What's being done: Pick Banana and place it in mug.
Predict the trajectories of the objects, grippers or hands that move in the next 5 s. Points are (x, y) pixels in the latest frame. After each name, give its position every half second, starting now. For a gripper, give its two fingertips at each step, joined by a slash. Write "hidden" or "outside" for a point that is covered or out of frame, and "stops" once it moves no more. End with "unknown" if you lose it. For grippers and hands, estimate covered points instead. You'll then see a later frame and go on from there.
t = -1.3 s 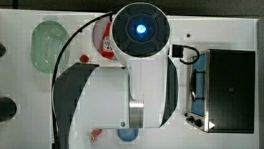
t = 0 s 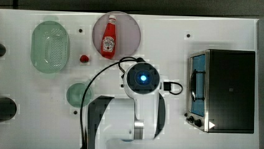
yellow peeled banana: hidden hidden hidden hidden hidden (140, 81) (140, 82) (139, 83) hidden hidden (75, 95)
gripper: (145, 99)/(130, 83) (142, 97)/(126, 86) (142, 92)/(128, 83) (143, 96)/(131, 88) (141, 90)/(135, 85) (144, 94)/(137, 89) (150, 92)/(139, 85) (133, 98)/(122, 90) (93, 105)/(84, 97) (65, 103)/(56, 96) (72, 99)/(64, 93)

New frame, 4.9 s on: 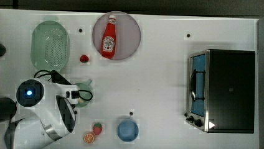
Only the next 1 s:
gripper: (70, 102)/(62, 95) (85, 101)/(77, 93) (87, 101)/(75, 87)

